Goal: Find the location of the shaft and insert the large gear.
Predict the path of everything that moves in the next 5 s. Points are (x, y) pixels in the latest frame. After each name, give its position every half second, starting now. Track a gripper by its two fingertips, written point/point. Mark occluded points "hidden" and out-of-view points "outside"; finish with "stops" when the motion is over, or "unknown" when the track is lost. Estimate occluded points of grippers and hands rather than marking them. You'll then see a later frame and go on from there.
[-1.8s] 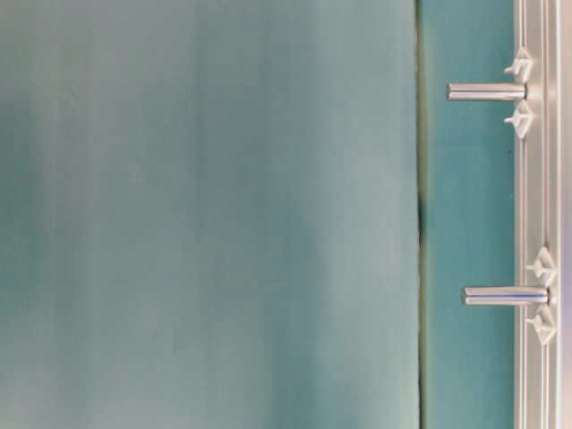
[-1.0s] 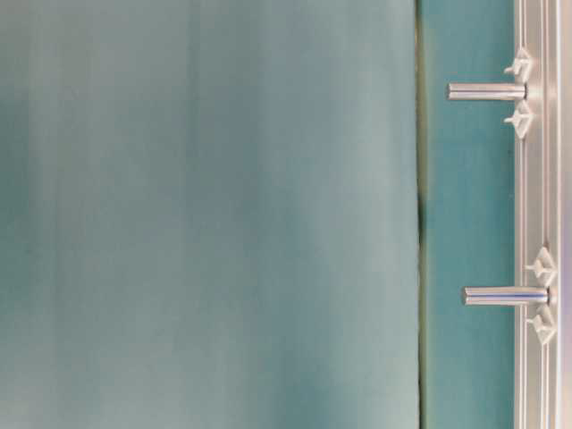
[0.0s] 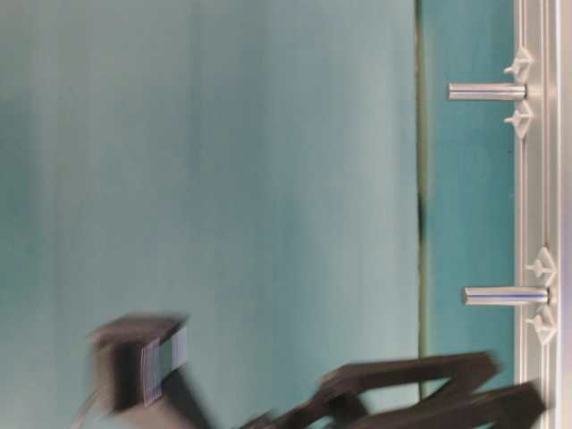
large blue gear: hidden hidden hidden hidden hidden hidden hidden hidden (486, 177) (471, 145) (453, 107)
robot's left gripper: (442, 331)/(488, 375) (553, 276)/outside outside outside outside outside outside outside (441, 142)/(492, 138) (312, 106)/(347, 104) (351, 59)/(401, 55)

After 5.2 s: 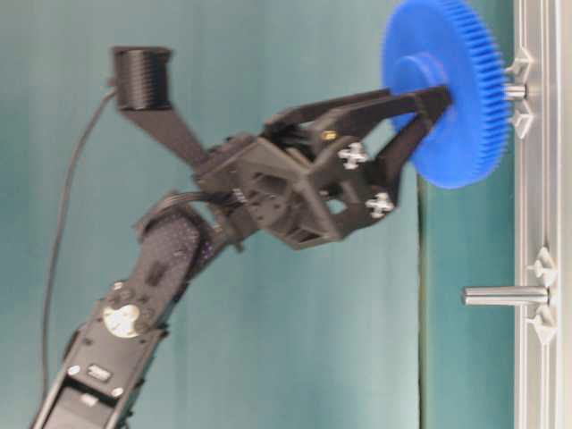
robot's left gripper: (376, 64)/(428, 60) (383, 59)/(435, 54) (377, 55)/(426, 47) (384, 67)/(430, 60) (378, 64)/(422, 54) (382, 72)/(423, 58) (383, 72)/(424, 57) (385, 77)/(429, 52) (389, 83)/(433, 56) (373, 72)/(415, 40) (357, 78)/(392, 43)

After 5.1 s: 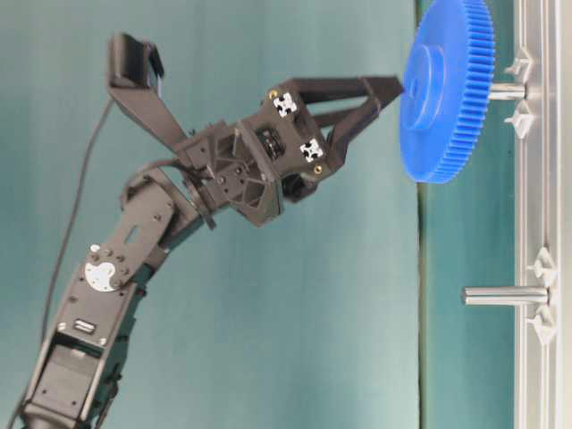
large blue gear: (447, 88) (446, 89) (443, 89) (444, 89) (449, 89) (478, 90) (507, 90) stops
robot's left gripper: (350, 86)/(382, 51) (364, 105)/(390, 77) (361, 98)/(388, 69) (356, 64)/(382, 29) (385, 70)/(415, 34) (398, 57)/(427, 12) (386, 65)/(411, 19) (369, 74)/(390, 31) (317, 118)/(327, 83) (295, 171)/(299, 153) (282, 219)/(284, 212)

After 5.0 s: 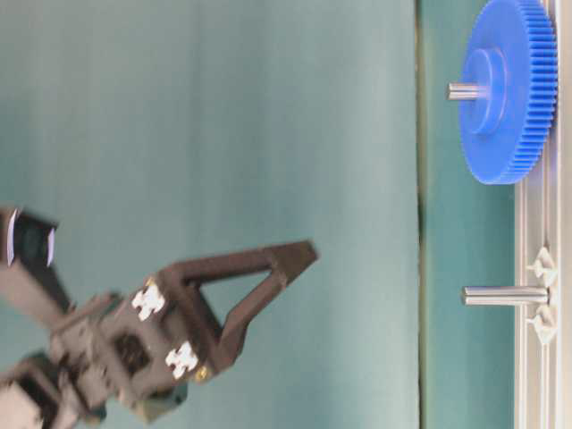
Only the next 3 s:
robot's left gripper: (281, 220)/(282, 213) (269, 271)/(268, 270) (240, 287)/(235, 290) (240, 293)/(236, 297) (251, 292)/(248, 296) (258, 296)/(256, 301) (258, 296)/(255, 300)

